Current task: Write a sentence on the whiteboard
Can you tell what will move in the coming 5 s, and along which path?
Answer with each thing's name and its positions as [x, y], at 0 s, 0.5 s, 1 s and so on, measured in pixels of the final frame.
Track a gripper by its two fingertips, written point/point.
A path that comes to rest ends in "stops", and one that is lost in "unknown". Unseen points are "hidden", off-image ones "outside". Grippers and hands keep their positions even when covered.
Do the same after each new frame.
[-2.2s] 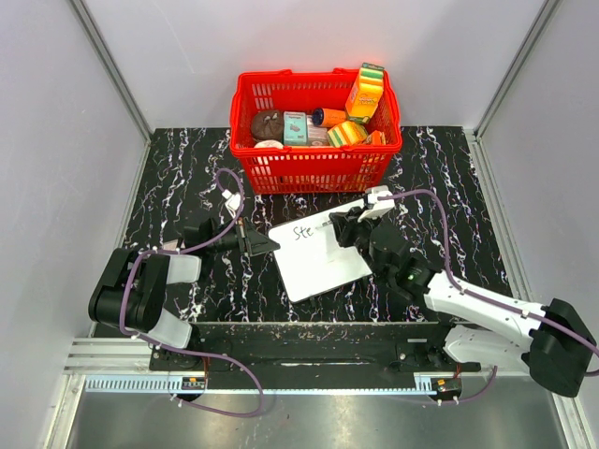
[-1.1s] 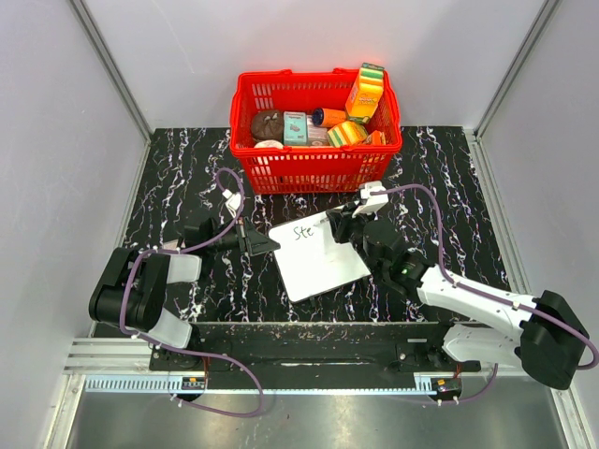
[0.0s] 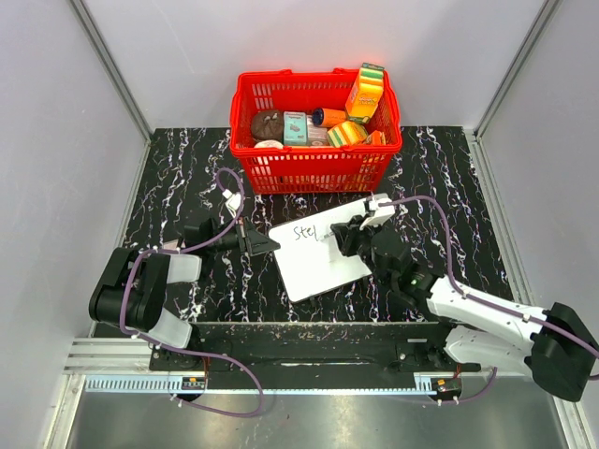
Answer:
whiteboard marker: [334, 233] [332, 227] [331, 222] [332, 219] [333, 218] [334, 221] [334, 224] [342, 222] [349, 217] stops
robot's right gripper: [334, 225]/[337, 224] [335, 226]/[338, 225] [330, 212]/[333, 211] [333, 210]/[336, 210] [334, 209]/[337, 209] [336, 211]/[339, 211] [334, 216]/[337, 215] [342, 213]/[345, 213] [356, 206]/[359, 206] [351, 206]/[354, 206] [349, 206]/[352, 206]

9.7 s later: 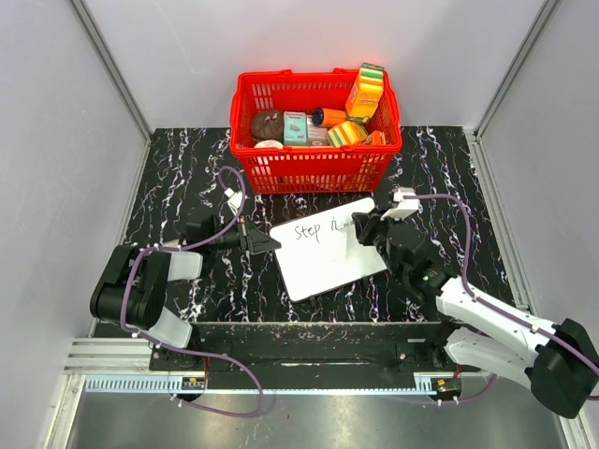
whiteboard marker: [355, 222] [354, 219] [355, 219] [356, 218] [357, 218] [359, 220] [358, 216] [357, 213] [357, 212] [359, 212] [361, 210]
robot's right gripper: [355, 213]/[358, 213] [354, 210]/[357, 210] [357, 206]/[360, 206] [357, 206]/[360, 206] [358, 209]/[361, 209] [359, 212]/[362, 212] [361, 205]/[364, 205] [359, 204]/[362, 204] [357, 204]/[360, 204] [361, 203]/[364, 203] [366, 199]/[369, 200]

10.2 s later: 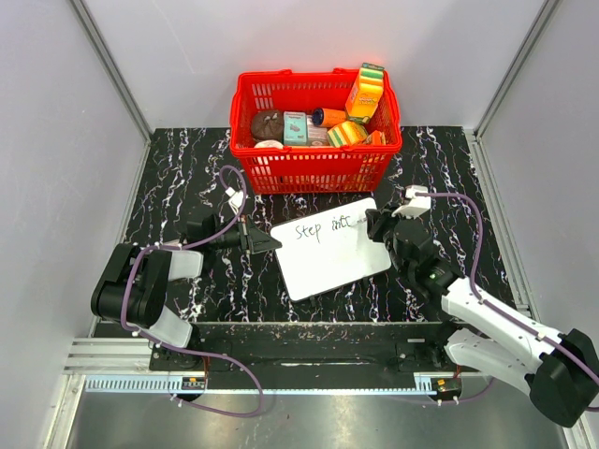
whiteboard marker: [368, 219] [366, 212] [369, 207] [377, 214] [375, 223] [376, 223] [374, 227] [359, 232] [331, 240] [312, 246] [309, 246]
robot's right gripper: [369, 210]/[372, 210] [369, 203]/[372, 204] [370, 198]/[373, 199] [379, 206]/[382, 207] [376, 214]/[379, 214] [378, 214]/[381, 214] [375, 217]/[378, 217] [357, 223]/[360, 223] [329, 231]/[331, 230] [309, 237]/[312, 237] [307, 239]/[310, 238]

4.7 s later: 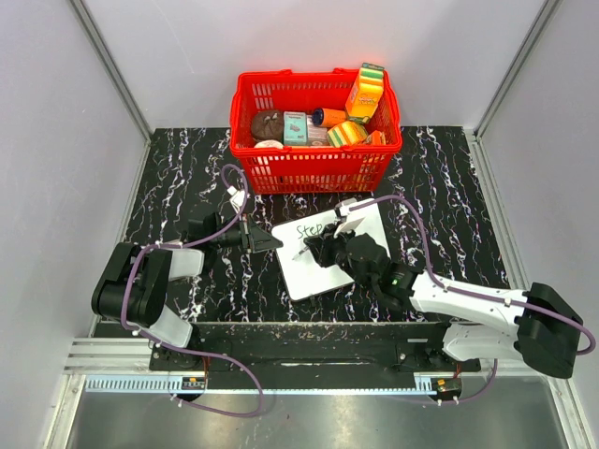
robot's right gripper: [306, 238]/[309, 238] [307, 239]/[310, 238] [312, 235]/[315, 234] [314, 231]/[317, 231] [311, 233]/[314, 232] [312, 235]/[315, 235] [313, 239]/[316, 238] [315, 243]/[318, 242] [320, 240]/[323, 239] [318, 235]/[321, 234] [317, 235]/[320, 235]

